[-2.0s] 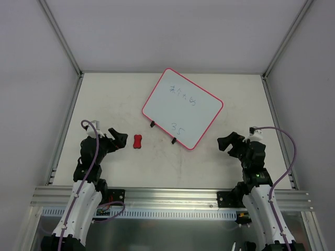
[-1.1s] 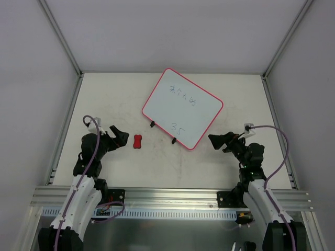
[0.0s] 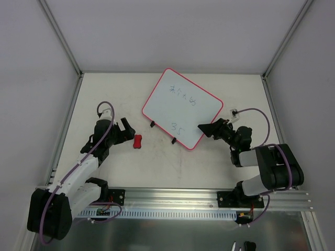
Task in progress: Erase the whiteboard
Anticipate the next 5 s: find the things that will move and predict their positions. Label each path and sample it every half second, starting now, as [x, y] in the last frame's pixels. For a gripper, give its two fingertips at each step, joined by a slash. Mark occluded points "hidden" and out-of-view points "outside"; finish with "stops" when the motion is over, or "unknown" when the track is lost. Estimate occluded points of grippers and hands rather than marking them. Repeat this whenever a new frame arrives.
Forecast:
red bone-shaped eraser: [138, 142] [138, 142] [138, 142] [138, 142] [138, 142] [138, 142] [138, 142] [138, 142] [138, 133] [145, 106] [154, 92]
left gripper: [123, 118]/[114, 123] [137, 118]/[126, 121] [139, 117]/[128, 119] [142, 119]/[131, 121] [145, 124]/[132, 124] [143, 131]/[133, 131] [142, 136]/[134, 136] [142, 136]/[134, 136] [142, 129]/[134, 129] [148, 102]/[140, 103] [157, 89]/[150, 90]
right gripper: [198, 126]/[213, 138] [199, 127]/[212, 138] [199, 127]/[211, 137] [201, 128]/[209, 135] [202, 128]/[206, 132] [202, 128]/[205, 131] stops

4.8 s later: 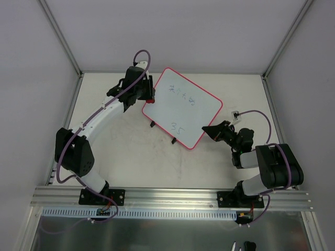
red bone-shaped eraser: [150, 96] [158, 88] [165, 85] [166, 86] [170, 89] [182, 98] [189, 101] [189, 99] [166, 86] [175, 91] [192, 102]
left gripper: [153, 92]/[146, 93] [162, 84]/[155, 85] [168, 82]/[161, 82] [169, 84]/[162, 84] [173, 87]/[166, 87] [185, 96]/[178, 95] [192, 100]/[185, 98] [191, 97]/[184, 96] [168, 85]/[162, 84] [177, 90]/[171, 88] [195, 100]/[188, 98]

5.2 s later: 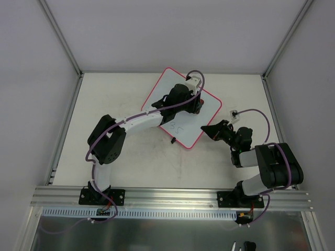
red bone-shaped eraser: [199, 106] [174, 86] [170, 83] [189, 95] [198, 103] [176, 93] [168, 107] [170, 121] [180, 124] [185, 127] [173, 120]
left gripper: [202, 105]/[195, 102] [177, 85]/[170, 83] [173, 81]/[166, 80] [192, 94]/[185, 92] [201, 102]/[194, 99] [178, 91]/[172, 90] [171, 106]/[164, 104] [173, 120]/[166, 118] [183, 125]/[176, 122] [188, 127]/[181, 123] [175, 120]/[168, 117]

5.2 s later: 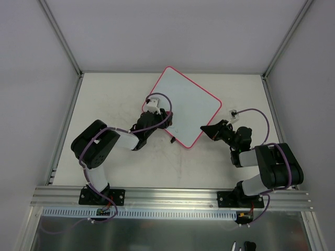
red bone-shaped eraser: [169, 118] [179, 126] [175, 126] [173, 125] [178, 126] [178, 123] [174, 127] [168, 127] [154, 133] [137, 145] [139, 146]
left gripper: [171, 118]/[164, 116] [181, 126]/[174, 123] [178, 125]/[171, 123] [176, 124]/[169, 122] [181, 126]/[174, 124] [181, 123]/[174, 121] [177, 126]/[170, 124] [171, 126]/[164, 124] [158, 131]/[151, 130] [140, 141]/[133, 143] [138, 127]/[128, 130]

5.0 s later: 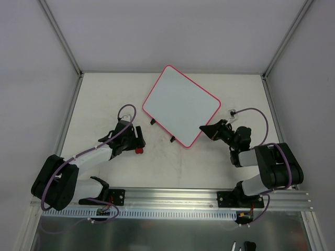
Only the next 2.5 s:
left gripper: [138, 127]/[128, 130] [137, 127]/[127, 130] [136, 125]/[126, 128] [134, 123]/[124, 127] [131, 124]/[121, 128] [129, 127]/[119, 131]
right gripper: [199, 127]/[201, 129] [198, 127]/[208, 136] [201, 129]/[215, 142] [208, 129]/[222, 137] [213, 132]/[226, 137] [213, 139]/[225, 155]

